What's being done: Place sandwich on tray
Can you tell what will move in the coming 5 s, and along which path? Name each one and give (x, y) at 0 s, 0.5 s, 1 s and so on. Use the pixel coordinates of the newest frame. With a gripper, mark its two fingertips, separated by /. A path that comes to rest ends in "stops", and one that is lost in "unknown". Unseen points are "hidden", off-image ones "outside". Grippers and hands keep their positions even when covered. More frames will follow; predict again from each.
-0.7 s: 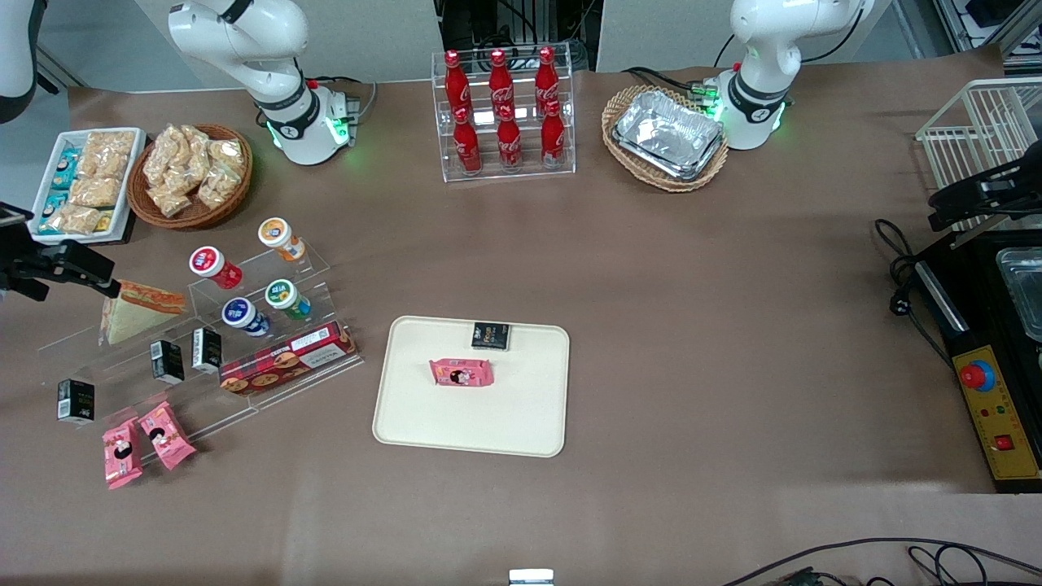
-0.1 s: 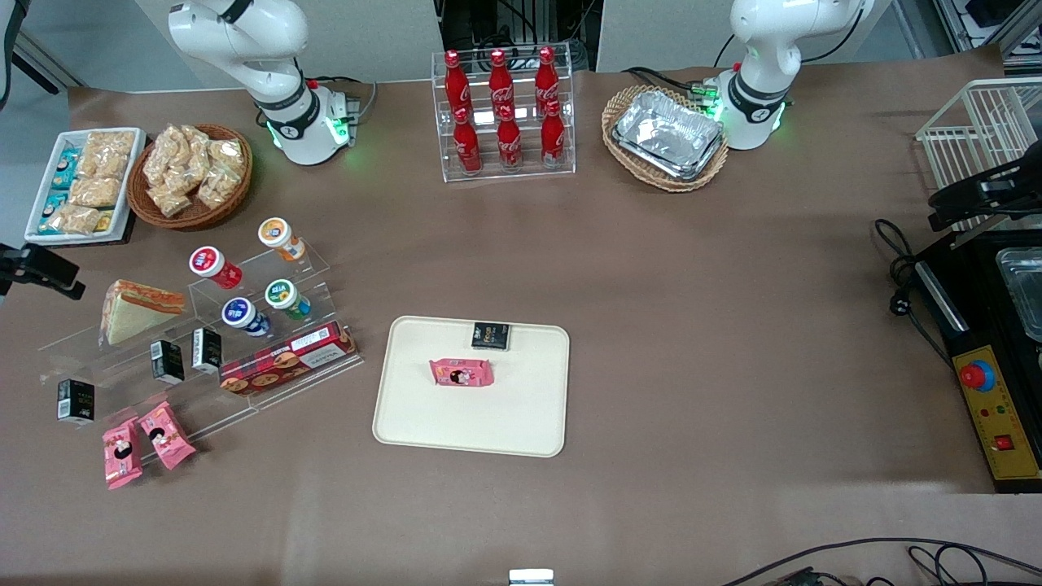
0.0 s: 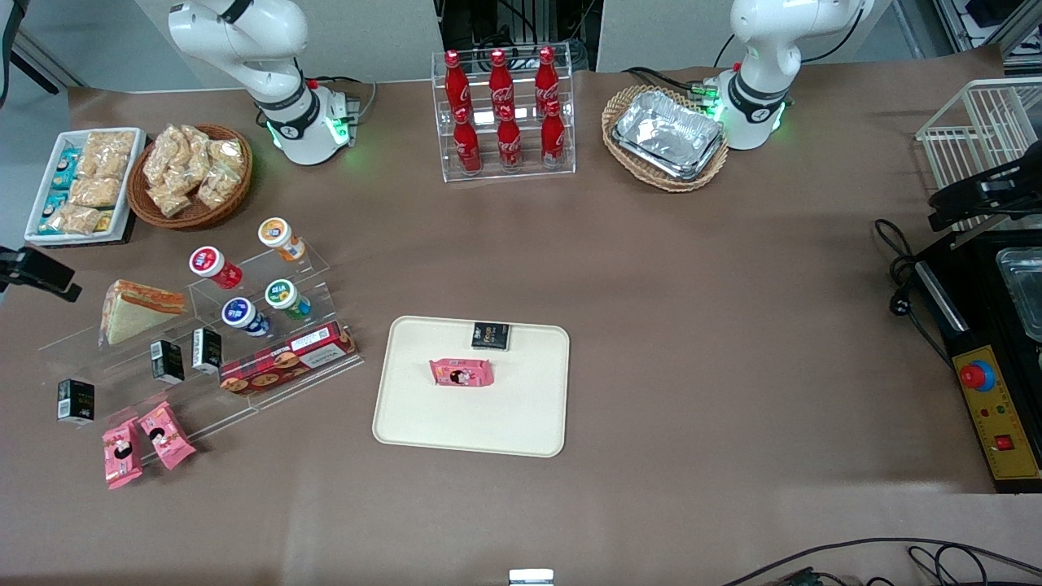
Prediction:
wrapped triangular sandwich: (138, 309) (138, 309) (138, 309) (138, 309) (138, 309) (138, 309) (138, 309) (135, 310) (109, 312) (90, 315) (162, 327)
black robot gripper: (78, 296)/(0, 300) (46, 300)/(0, 296) (29, 306)/(7, 289) (68, 324)/(43, 276) (95, 330)/(73, 285) (119, 333)/(99, 291) (135, 326)/(118, 290) (138, 320)/(127, 301) (114, 317)/(104, 302) (93, 318)/(84, 305) (161, 333)/(154, 318)

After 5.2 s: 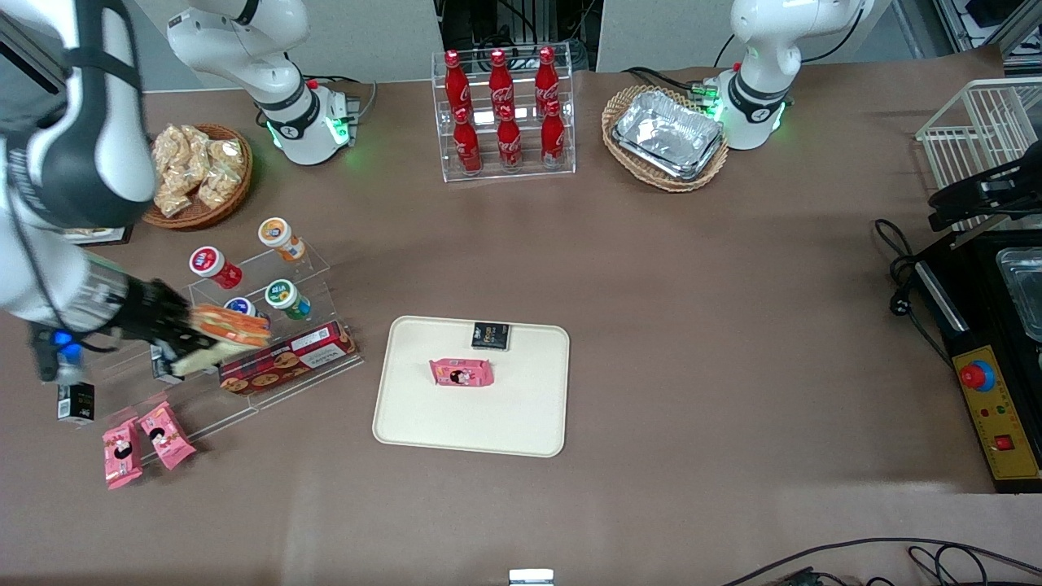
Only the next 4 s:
wrapped triangular sandwich: (220, 334) (308, 357) (396, 381) (447, 400) (457, 414) stops
black robot gripper: (217, 343)/(212, 327) (301, 369)/(299, 352) (385, 395)/(386, 376) (436, 415)/(438, 395) (450, 430)/(449, 408) (454, 440)/(450, 403) (436, 425)/(424, 393) (361, 386)/(312, 387) (286, 348)/(200, 381)

